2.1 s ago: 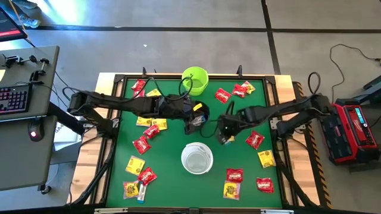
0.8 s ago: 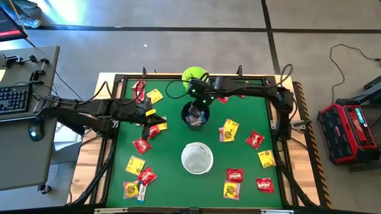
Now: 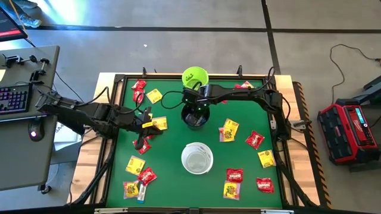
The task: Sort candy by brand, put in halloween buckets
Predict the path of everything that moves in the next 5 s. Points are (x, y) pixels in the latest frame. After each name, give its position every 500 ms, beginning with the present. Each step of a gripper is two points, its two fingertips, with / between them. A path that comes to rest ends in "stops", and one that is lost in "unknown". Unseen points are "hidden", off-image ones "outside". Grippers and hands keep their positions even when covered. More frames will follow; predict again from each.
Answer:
robot's left gripper: (163, 133)/(163, 133) (162, 135)/(162, 135) (162, 134)/(162, 134) (163, 132)/(163, 132) (162, 134)/(162, 134) (161, 136)/(161, 136) (157, 142)/(157, 142) (158, 148)/(158, 148) (161, 155)/(161, 155) (158, 172)/(158, 172) (145, 189)/(147, 191)
robot's right gripper: (193, 116)/(196, 112) (186, 114)/(188, 110) (179, 115)/(179, 114) (174, 112)/(174, 112) (172, 103)/(172, 103) (177, 107)/(177, 107) (188, 108)/(188, 108) (213, 101)/(213, 101) (217, 100)/(217, 100) stops

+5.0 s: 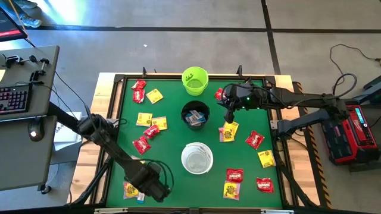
white and blue candy bar: (142, 193) (142, 194) (142, 194) (142, 194) (143, 194) (143, 194) (145, 192) (159, 169) (176, 141) (193, 113) (196, 115)
robot's left gripper: (145, 189)/(147, 191) (142, 190)/(150, 194) (139, 191)/(146, 195) (140, 191)/(147, 195) (143, 193)/(146, 195) (143, 195)/(145, 196) (147, 191)/(148, 191) (164, 171)/(164, 172) (185, 133)/(185, 133) (194, 109)/(195, 109) (196, 111)/(196, 112)

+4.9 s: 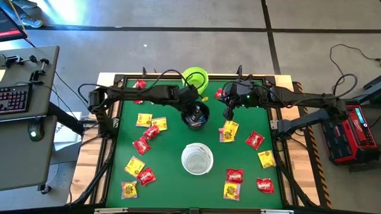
robot's left gripper: (196, 111)/(196, 112) (195, 114)/(196, 114) (196, 113)/(197, 115) (196, 112)/(199, 116) (200, 116)/(200, 116) (196, 128)/(196, 128) (185, 123)/(185, 123) (169, 128)/(169, 128) (159, 127)/(161, 129) stops
robot's right gripper: (218, 99)/(218, 99) (217, 98)/(217, 98) (217, 98)/(217, 98) (217, 98)/(217, 98) (214, 97)/(214, 97) (208, 105)/(208, 105) (207, 109)/(207, 109) (208, 107)/(208, 107) (207, 110)/(209, 107) (206, 110)/(209, 105) (207, 108)/(210, 104)

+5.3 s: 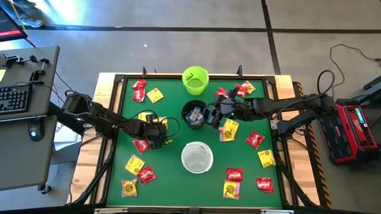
yellow candy packet: (159, 124) (159, 123) (159, 122) (160, 122) (160, 121) (160, 121) (162, 119) (165, 116) (179, 126) (198, 144) (198, 157)
robot's left gripper: (160, 128)/(160, 130) (163, 127)/(163, 127) (163, 121)/(163, 121) (156, 121)/(158, 125) (151, 117)/(153, 123) (152, 119)/(153, 125) (155, 120)/(155, 120) (159, 115)/(159, 115) (174, 121)/(174, 121) (192, 140)/(192, 140) (191, 154)/(191, 154)
robot's right gripper: (207, 108)/(210, 104) (207, 108)/(210, 104) (207, 108)/(210, 104) (207, 108)/(209, 104) (207, 108)/(209, 104) (207, 108)/(209, 104) (207, 109)/(209, 104) (207, 109)/(209, 104) (211, 106)/(212, 105) (218, 104)/(218, 104) (221, 100)/(221, 100)

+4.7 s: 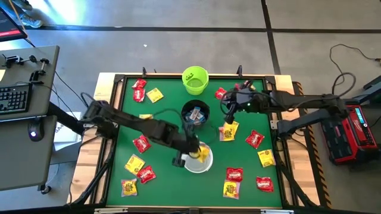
yellow candy packet: (201, 153) (197, 160) hidden hidden (187, 153) stops
yellow Sour Patch packet: (226, 134) (226, 134) (226, 134) (226, 134) (226, 134) (226, 134) (226, 134) (226, 134) (226, 134) (224, 133) (217, 130)
robot's left gripper: (193, 148)/(193, 148) (191, 152)/(191, 152) (189, 149)/(189, 149) (201, 144)/(200, 146) (207, 138)/(207, 138) (199, 135)/(199, 135) (196, 130)/(196, 130) (195, 132)/(195, 132) (184, 125)/(184, 125) (178, 121)/(178, 121) (175, 121)/(175, 121)
robot's right gripper: (220, 101)/(220, 101) (221, 100)/(221, 100) (221, 100)/(221, 100) (222, 105)/(222, 105) (223, 113)/(223, 113) (227, 130)/(227, 130) (234, 136)/(237, 135) (230, 139)/(235, 138) (228, 139)/(232, 139) (230, 137)/(230, 137) (221, 131)/(221, 131)

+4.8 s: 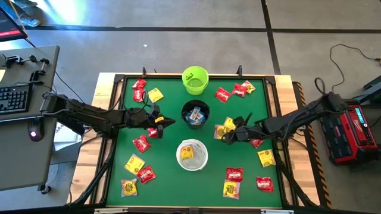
yellow Sour Patch packet: (222, 133) (210, 127) hidden hidden hidden (195, 157) stops
robot's left gripper: (176, 121)/(176, 121) (174, 118)/(174, 118) (174, 115)/(174, 115) (175, 119)/(175, 119) (175, 117)/(175, 117) (174, 116)/(174, 116) (174, 115)/(174, 115) stops
robot's right gripper: (225, 135)/(225, 135) (215, 131)/(215, 131) (203, 150)/(203, 150) (199, 155)/(199, 155) (197, 156)/(198, 152) (203, 130)/(204, 130) (219, 124)/(219, 124) (239, 109)/(240, 109) (247, 91)/(252, 93) stops

